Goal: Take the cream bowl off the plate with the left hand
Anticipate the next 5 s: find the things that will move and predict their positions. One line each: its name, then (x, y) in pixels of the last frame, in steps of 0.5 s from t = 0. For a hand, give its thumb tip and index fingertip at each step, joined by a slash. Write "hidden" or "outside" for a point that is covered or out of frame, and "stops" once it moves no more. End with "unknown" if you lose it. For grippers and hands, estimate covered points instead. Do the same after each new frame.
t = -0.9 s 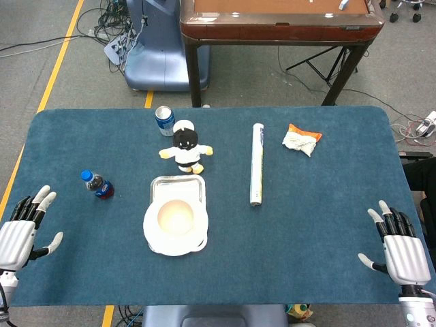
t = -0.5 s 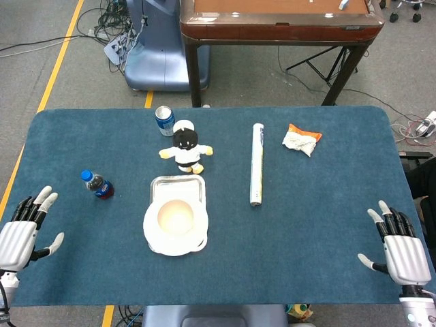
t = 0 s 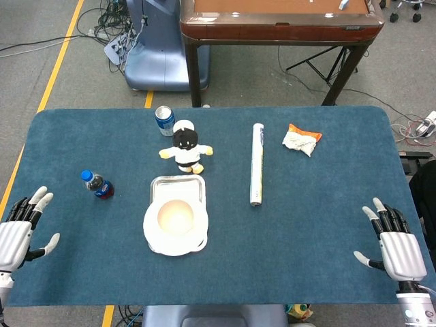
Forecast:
left robot hand: (58, 234)/(52, 194) (92, 243)/(100, 204) (119, 244)/(132, 213) (140, 242)/(154, 217) (150, 241)/(164, 219) (157, 243)/(169, 223) (161, 244)/(172, 225) (167, 246)/(178, 228) (170, 242)/(179, 227) (171, 240)/(178, 227) (173, 240)/(178, 230)

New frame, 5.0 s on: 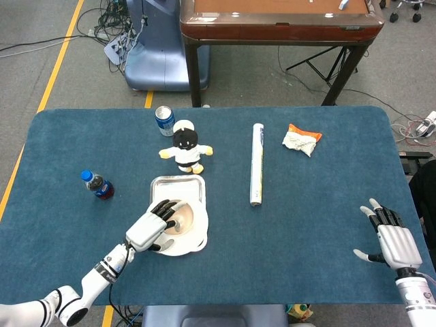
cream bowl: (176, 217) (176, 218) (171, 218) (161, 219) (150, 219) (141, 213) (128, 206) (118, 208) (130, 209) (127, 217) (125, 220)
left robot hand: (173, 240)/(178, 230) (174, 238)/(173, 232) (172, 237)/(170, 232) (170, 236)/(166, 231) (165, 233)/(160, 229) (156, 227)/(150, 224) (141, 221)/(137, 216) (130, 223)/(126, 219) (137, 227)/(136, 221) (130, 233)/(134, 216) (121, 232)/(130, 207)
right robot hand: (354, 250)/(361, 207) (352, 251)/(358, 208) (351, 251)/(356, 208) (350, 251)/(355, 208) (349, 251)/(354, 209) (349, 251)/(353, 209) (347, 251)/(352, 209) (345, 252)/(349, 210) (346, 252)/(349, 210) (345, 254)/(348, 211) (344, 255)/(346, 212)

